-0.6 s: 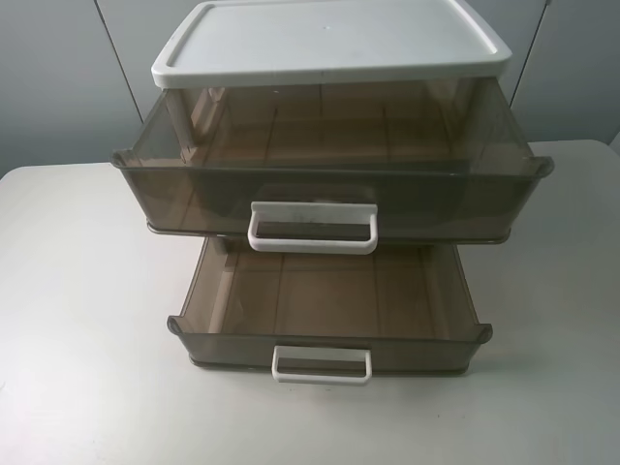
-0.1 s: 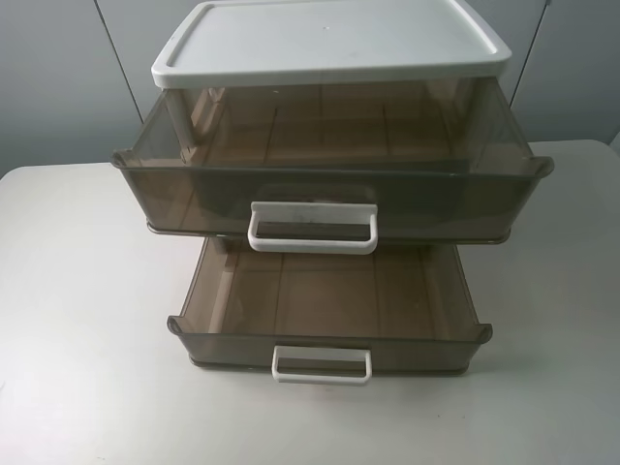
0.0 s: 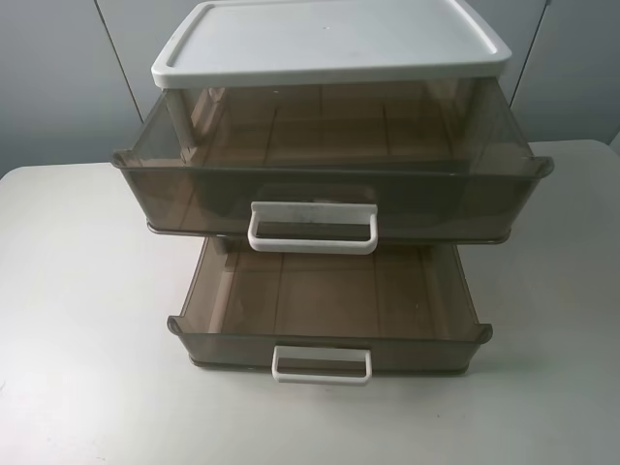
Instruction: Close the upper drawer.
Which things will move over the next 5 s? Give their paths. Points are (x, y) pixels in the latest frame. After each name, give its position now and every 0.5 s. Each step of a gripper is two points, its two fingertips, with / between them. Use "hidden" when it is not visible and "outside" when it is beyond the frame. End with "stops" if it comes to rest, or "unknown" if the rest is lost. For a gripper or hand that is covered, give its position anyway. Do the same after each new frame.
translucent brown drawer with white handle: (330, 157) (330, 157) (330, 157) (330, 157) (330, 157) (330, 157) (330, 157) (331, 155) (331, 145) (330, 129) (330, 117)
black robot gripper: outside outside outside outside outside (254, 226)/(283, 247) (262, 310)/(299, 326) (282, 344)/(321, 360) (303, 328)/(341, 342) (310, 284)/(342, 295) (309, 248)/(338, 257)

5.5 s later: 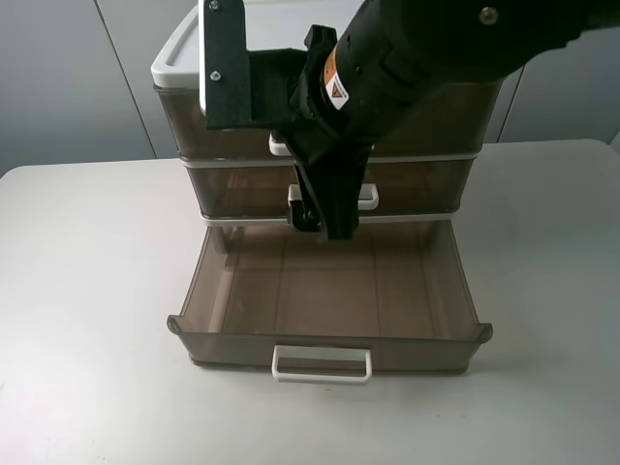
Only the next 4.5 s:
black robot gripper: (300, 225)/(329, 232) (289, 215)/(317, 224) (278, 195)/(304, 205) (334, 167)/(358, 181) (407, 161)/(432, 179) outside outside outside outside outside

